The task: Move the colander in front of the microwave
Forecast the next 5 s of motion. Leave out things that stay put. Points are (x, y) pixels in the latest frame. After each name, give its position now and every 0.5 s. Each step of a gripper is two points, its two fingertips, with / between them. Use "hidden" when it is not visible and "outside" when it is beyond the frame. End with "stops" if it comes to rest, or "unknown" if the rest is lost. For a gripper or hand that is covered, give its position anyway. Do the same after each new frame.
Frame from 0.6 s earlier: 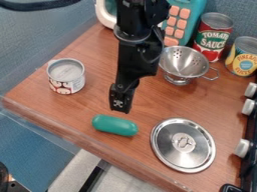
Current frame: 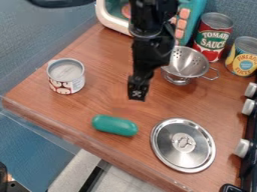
steel colander: (183, 65) (183, 65) (183, 65) (180, 64) (175, 63) (166, 66) (143, 40) (108, 22) (95, 15) (97, 23) (104, 37)
black robot gripper: (137, 99)/(143, 84) (151, 97)/(156, 78) (165, 95)/(170, 73) (171, 93)/(174, 72) (172, 92)/(171, 75) (164, 95)/(162, 74) (146, 76)/(140, 51) (120, 51)/(110, 32) (110, 44)/(99, 27) (115, 51)/(103, 34) (124, 62)/(111, 45)

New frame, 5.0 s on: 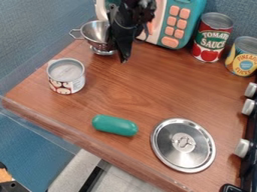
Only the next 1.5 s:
steel colander: (104, 37) (101, 37) (99, 38) (96, 38)
black robot gripper: (124, 62)/(111, 45) (124, 60)/(107, 41) (124, 58)/(103, 37) (124, 57)/(99, 34)

